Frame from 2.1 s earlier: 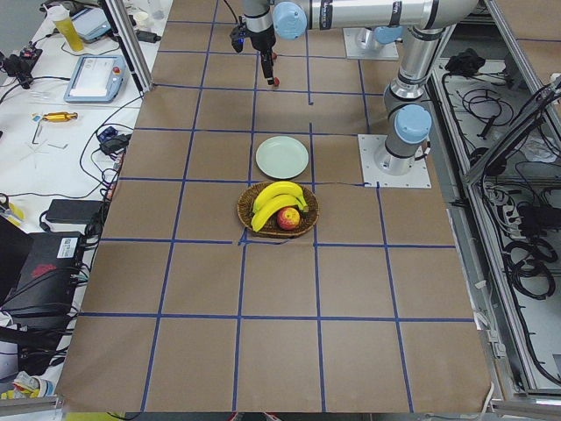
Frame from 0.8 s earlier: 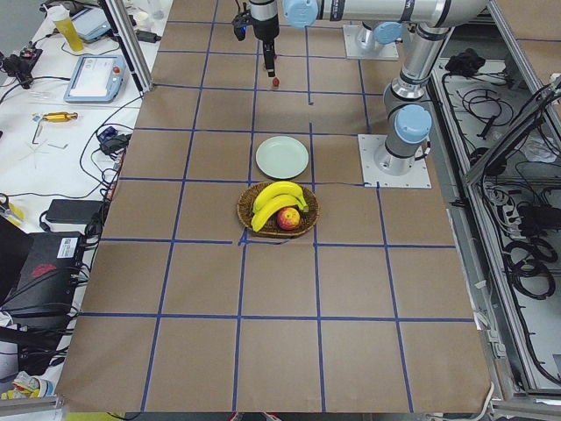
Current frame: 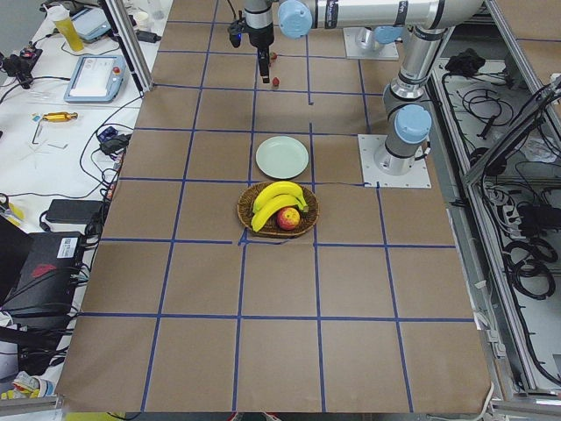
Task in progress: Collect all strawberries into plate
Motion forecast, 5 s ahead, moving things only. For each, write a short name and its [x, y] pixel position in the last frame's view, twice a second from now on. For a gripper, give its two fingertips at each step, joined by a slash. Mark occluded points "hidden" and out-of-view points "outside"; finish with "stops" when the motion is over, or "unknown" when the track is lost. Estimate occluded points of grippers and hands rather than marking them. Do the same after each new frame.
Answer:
red strawberry: [273, 56] [273, 56] [273, 56] [273, 56] [273, 56] hidden hidden hidden hidden [270, 106] [269, 108]
robot's left gripper: [267, 84]/[266, 68] [269, 90]/[268, 73] [269, 93]/[268, 77] [269, 96]/[269, 80] [269, 98]/[268, 81] [269, 99]/[269, 83] [270, 100]/[269, 84] [270, 100]/[269, 84] [269, 103]/[268, 87] stops
robot's right gripper: [270, 5]/outside [269, 22]/[269, 9] [266, 42]/[263, 30] [268, 62]/[264, 52] [270, 69]/[266, 59] [271, 69]/[267, 62] [264, 62]/[262, 58] [256, 50]/[254, 46] [267, 77]/[265, 73] [272, 99]/[270, 95] [275, 104]/[270, 97]

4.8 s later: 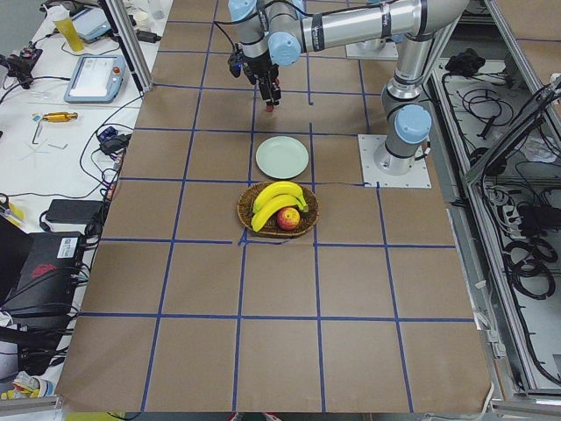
robot's right gripper: [275, 104]/[271, 98] [273, 94]/[266, 83] [271, 74]/[263, 61] [281, 81]/[272, 69] [283, 87]/[275, 75] [282, 89]/[275, 79] [278, 86]/[275, 82] [271, 84]/[268, 80] [275, 92]/[272, 88] [278, 95]/[274, 92] [277, 89]/[268, 79]

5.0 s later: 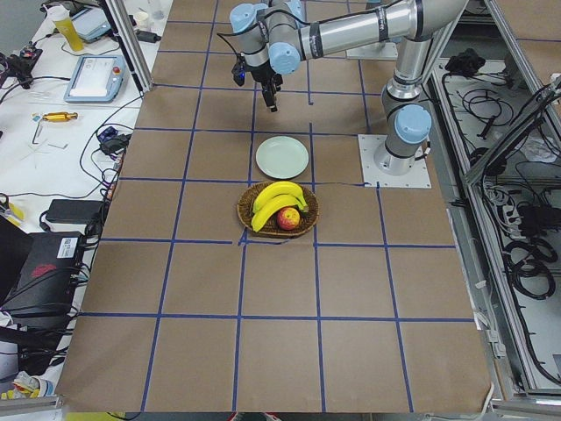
robot's right gripper: [277, 89]/[269, 80] [268, 58]/[259, 45] [268, 50]/[261, 39] [276, 59]/[269, 48] [277, 61]/[270, 51] [275, 59]/[272, 54] [264, 50]/[261, 46] [261, 57]/[259, 53] [272, 90]/[270, 86] [279, 110]/[276, 106] [280, 116]/[277, 110]

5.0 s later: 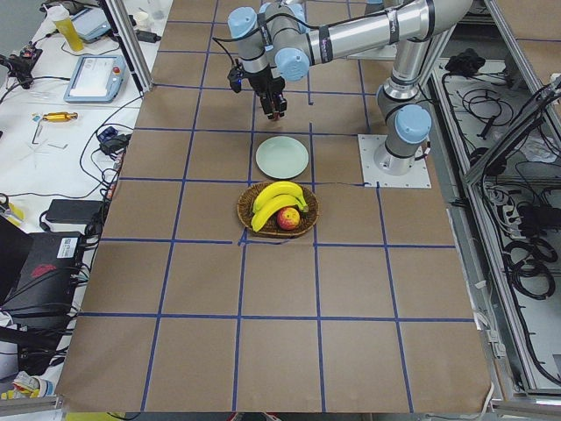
red strawberry: [275, 117] [266, 124] [265, 125] [265, 125] [265, 125] [265, 125] [265, 125] [269, 127] [272, 130] [276, 134] [281, 152]
robot's left gripper: [272, 119]/[270, 102] [272, 119]/[269, 102] [266, 119]/[263, 102] [257, 116]/[252, 100] [256, 121]/[251, 106] [260, 128]/[256, 113] [269, 129]/[264, 117] [269, 125]/[267, 120] [270, 125]/[269, 120] [281, 139]/[280, 135] [284, 156]/[284, 150]
robot's right gripper: [280, 116]/[277, 110] [279, 104]/[271, 92] [272, 53]/[266, 41] [267, 23]/[261, 11] [267, 10]/outside stops

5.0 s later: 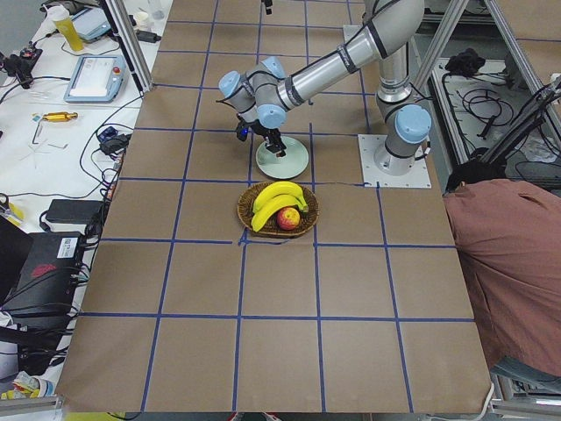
red strawberry: hidden hidden hidden [271, 105] hidden hidden hidden [271, 106] [272, 115] [274, 131] [272, 142]
robot's left gripper: [284, 156]/[284, 150] [272, 151]/[272, 135] [262, 127]/[259, 111] [267, 111]/[260, 95] [271, 111]/[264, 96] [275, 111]/[270, 98] [276, 111]/[271, 100] [275, 109]/[273, 104] [272, 112]/[271, 107] [275, 134]/[275, 129] [280, 158]/[281, 152]

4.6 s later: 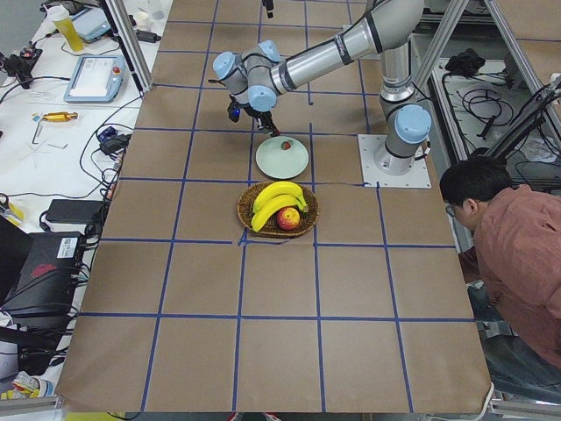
red strawberry: hidden hidden hidden [273, 100] [273, 100] [273, 100] [271, 102] [270, 105] [274, 123] [274, 142] [274, 160]
red strawberry: [274, 133] [272, 143] [269, 153] [267, 164] stops
robot's left gripper: [275, 140]/[276, 134] [281, 159]/[281, 152] [271, 151]/[272, 135] [266, 118]/[261, 101] [269, 103]/[261, 86] [273, 104]/[265, 88] [274, 102]/[271, 96] [271, 106]/[269, 102] [275, 123]/[274, 118] [281, 149]/[282, 144] [277, 155]/[278, 146]

